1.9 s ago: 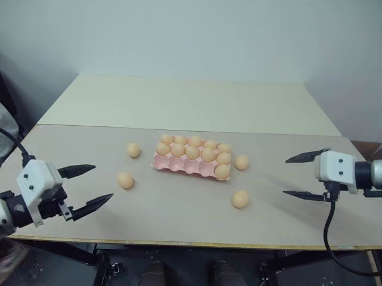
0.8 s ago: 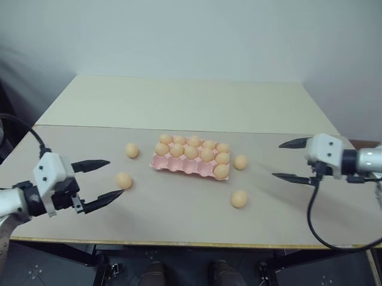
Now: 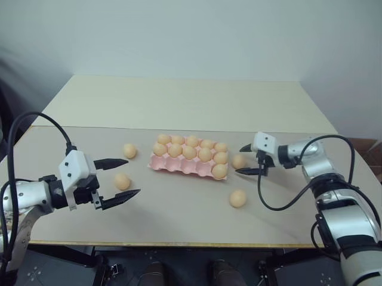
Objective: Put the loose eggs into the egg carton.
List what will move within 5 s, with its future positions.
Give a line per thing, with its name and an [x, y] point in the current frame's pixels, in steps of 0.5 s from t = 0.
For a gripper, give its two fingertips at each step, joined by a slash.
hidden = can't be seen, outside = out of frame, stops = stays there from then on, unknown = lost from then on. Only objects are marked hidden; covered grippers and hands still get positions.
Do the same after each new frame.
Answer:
light brown egg: [239, 161] [239, 163] [244, 145] [203, 159] [202, 167] stops
light brown egg: [238, 198] [238, 198] [235, 197] [238, 198] [238, 198] [240, 199] [240, 199] [240, 199] [240, 199] [236, 194] [221, 171]
left gripper: [129, 161]/[141, 189] [127, 166]/[139, 193] [124, 164]/[137, 191] [123, 163]/[135, 191] [120, 166]/[134, 192] [119, 166]/[132, 193] [114, 167]/[126, 195] [112, 164]/[125, 192] stops
right gripper: [239, 151]/[235, 171] [237, 155]/[233, 170] [242, 137]/[238, 152] [201, 151]/[199, 167] [211, 154]/[209, 179] [257, 167]/[256, 196] [286, 179]/[286, 210] [270, 179]/[270, 210] [237, 184]/[237, 209] [234, 184]/[233, 202] [219, 162]/[217, 180]

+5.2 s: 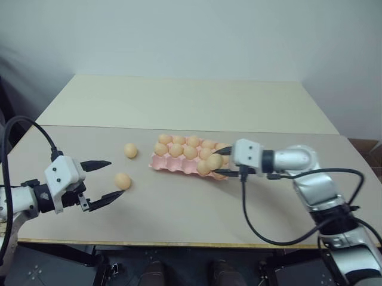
light brown egg: [214, 161] [192, 157] [187, 163] stops
light brown egg: [122, 181] [122, 181] [122, 182] [122, 181] [122, 181] [124, 180] [125, 180] [132, 172] [150, 154] [167, 155] [175, 163]
left gripper: [112, 163]/[125, 190] [115, 167]/[129, 195] [112, 167]/[127, 194] [101, 171]/[117, 197] [90, 172]/[109, 195] [101, 168]/[119, 187] [125, 169]/[139, 183] [138, 164]/[149, 175] [158, 144]/[168, 157] [174, 143]/[183, 156] [164, 139]/[177, 157]
right gripper: [213, 153]/[211, 171] [192, 149]/[189, 165] [193, 145]/[190, 171] [230, 154]/[228, 183] [258, 165]/[258, 196] [254, 167]/[252, 198] [249, 171]/[246, 202] [249, 169]/[244, 200] [249, 165]/[244, 195] stops

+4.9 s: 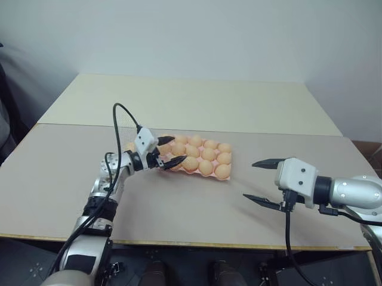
light brown egg: [133, 150] [132, 150] [133, 150] [135, 150] [134, 150] [135, 150] [134, 149] [153, 149] [159, 159] [159, 161] [162, 161]
left gripper: [175, 138]/[187, 155] [120, 145]/[137, 163] [100, 149]/[120, 165] [95, 144]/[118, 157] [113, 141]/[134, 150] [132, 140]/[150, 147] [130, 144]/[145, 148] [158, 141]/[167, 150] [160, 145]/[171, 159] [140, 145]/[153, 165] [102, 161]/[112, 189]
right gripper: [251, 165]/[242, 194] [250, 167]/[242, 197] [248, 166]/[241, 196] [246, 165]/[240, 195] [246, 166]/[240, 195] [248, 167]/[240, 196] [249, 167]/[241, 196] [249, 166]/[241, 194] [251, 168]/[242, 196] [254, 168]/[246, 196] [266, 169]/[259, 199]

